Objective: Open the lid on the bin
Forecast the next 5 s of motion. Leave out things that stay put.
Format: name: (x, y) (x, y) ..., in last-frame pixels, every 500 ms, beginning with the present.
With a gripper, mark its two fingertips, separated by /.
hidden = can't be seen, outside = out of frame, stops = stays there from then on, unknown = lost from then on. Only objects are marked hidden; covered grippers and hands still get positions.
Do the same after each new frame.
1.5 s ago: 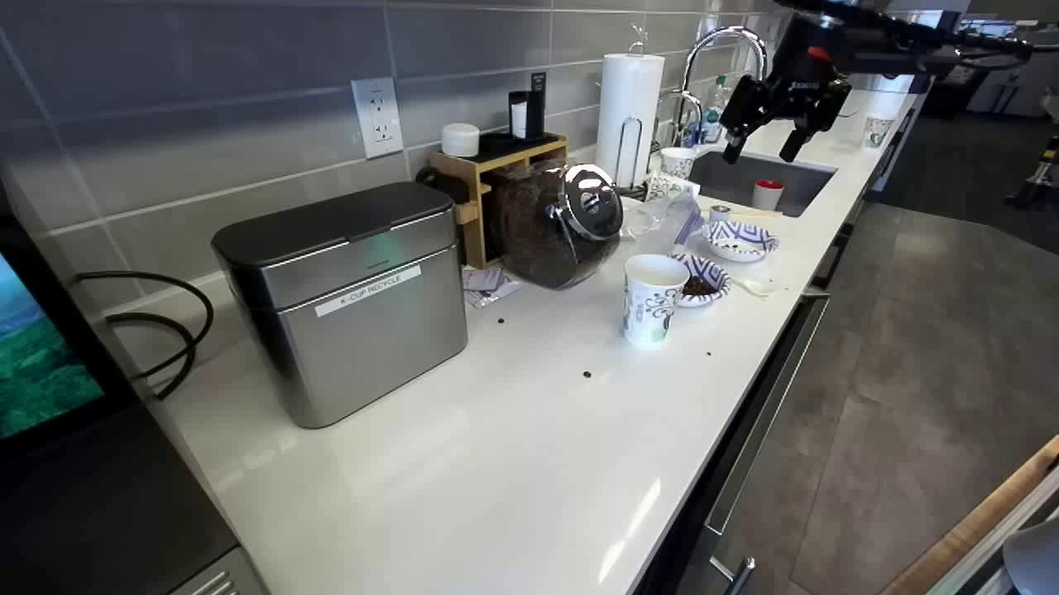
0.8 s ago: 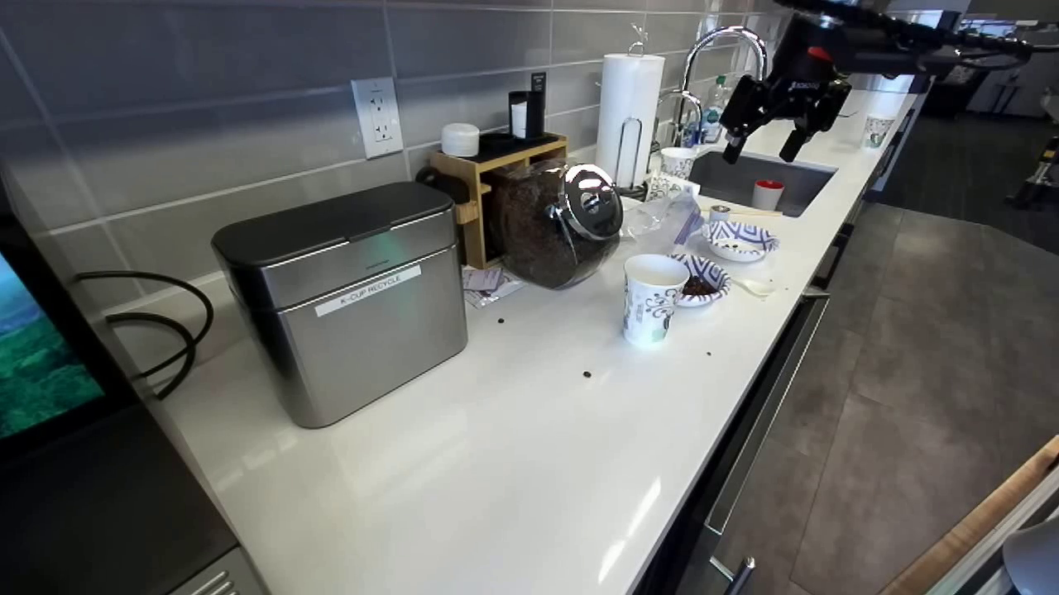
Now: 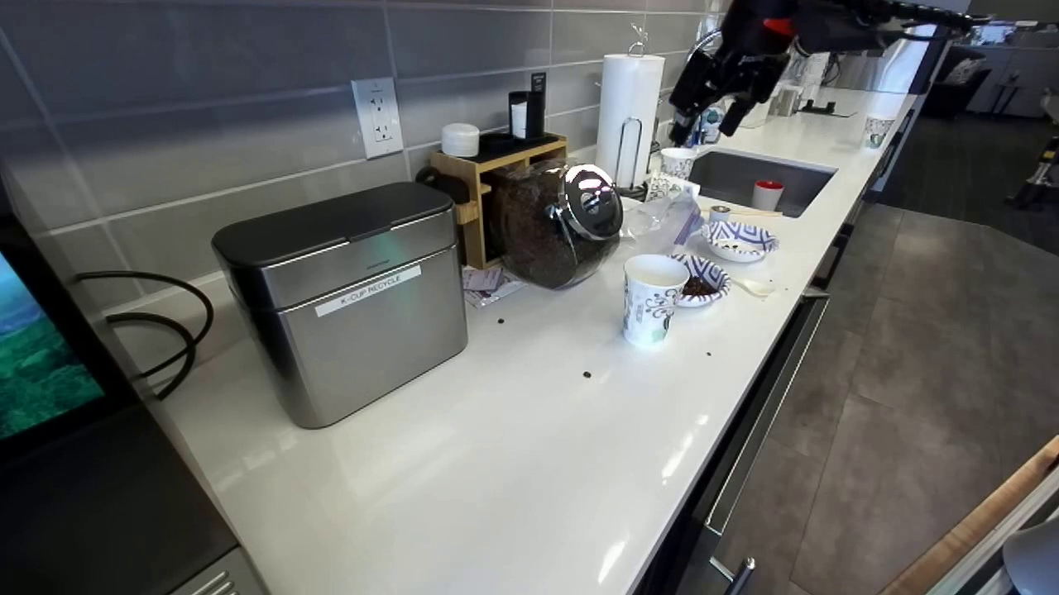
gripper: (724, 133)/(679, 142) (625, 118)/(591, 139) (537, 129)/(520, 166) (532, 129)/(516, 167) (476, 134)/(474, 186) (456, 161)/(475, 221) (426, 168)/(456, 234) (401, 159)/(434, 231) (385, 160)/(420, 233) stops

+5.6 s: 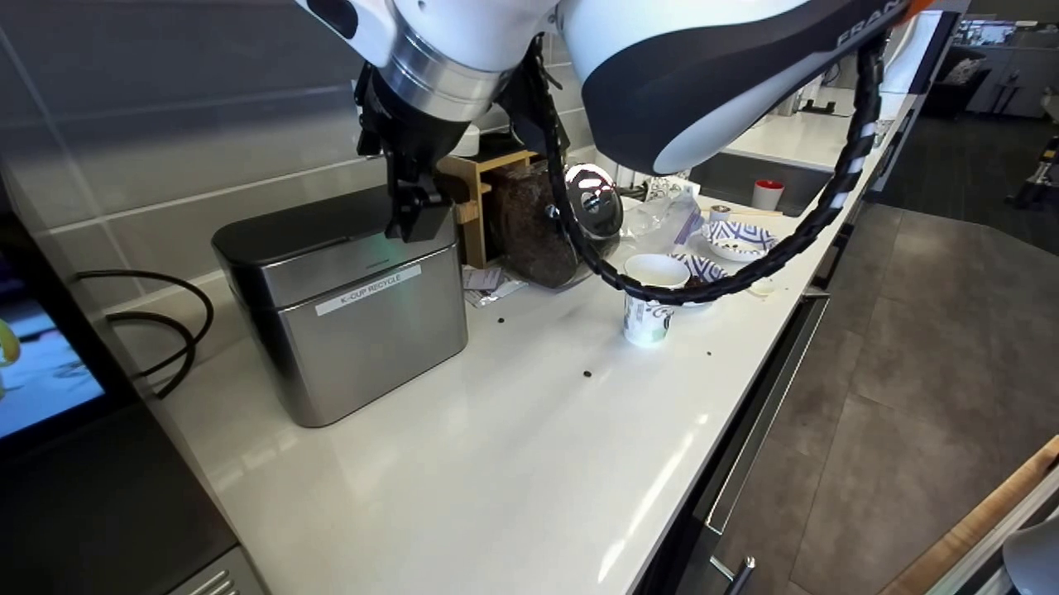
gripper: (365, 152)/(392, 229) (348, 157)/(377, 235) (343, 156)/(371, 234) (337, 145)/(365, 225) (322, 144)/(351, 227) (319, 161)/(349, 242) (327, 168)/(357, 247) (333, 165)/(363, 242) (333, 164)/(363, 242) (331, 153)/(360, 232) (332, 132)/(361, 212)

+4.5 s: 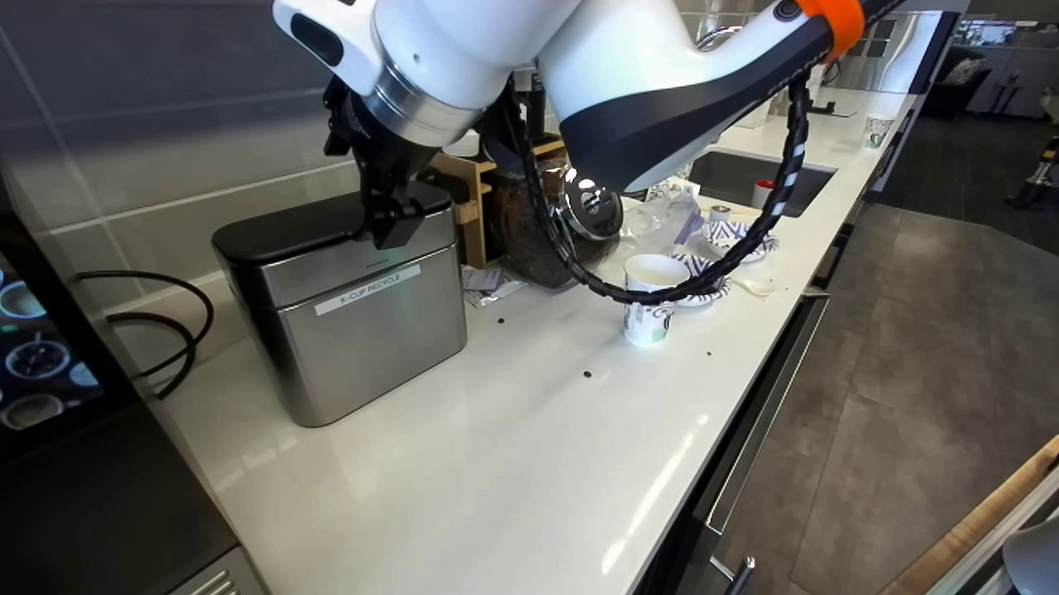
dark bin lid: (333, 220) (328, 207) (323, 195) (316, 182) (304, 169) (294, 161) stops
gripper: (331, 152)/(360, 231) (333, 130)/(361, 210) (339, 104)/(365, 184) (323, 78)/(347, 161) (300, 63)/(322, 147) (287, 48)/(306, 133) (273, 40)/(290, 125) (270, 42)/(286, 126) (268, 41)/(280, 125) (311, 64)/(304, 133) (338, 68)/(309, 119)

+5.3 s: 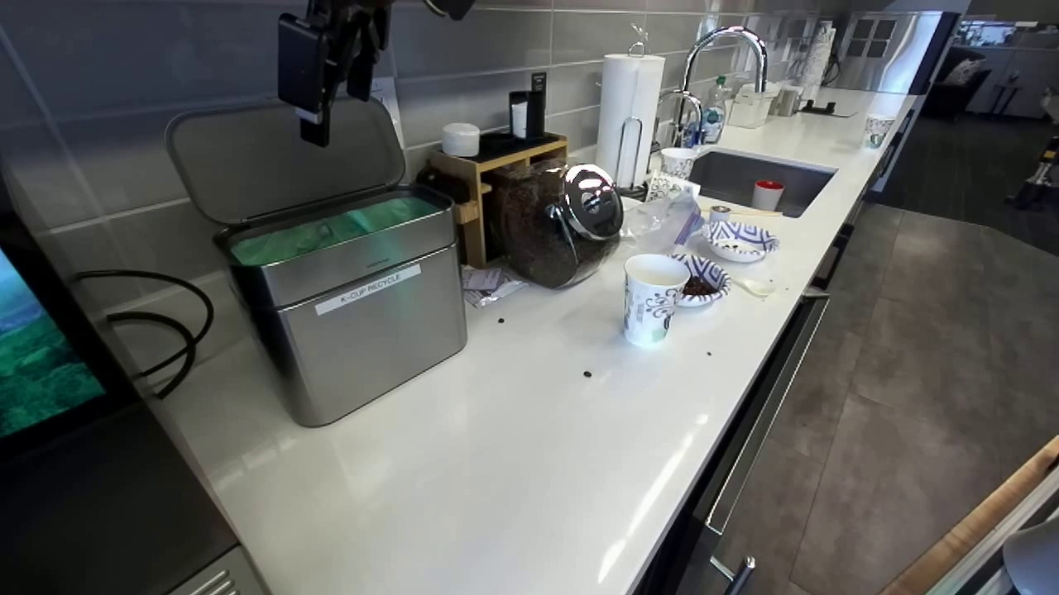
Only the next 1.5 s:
gripper: (354, 92)/(316, 135) (380, 125)/(330, 164) (435, 132)/(378, 172) (481, 124)/(423, 166)

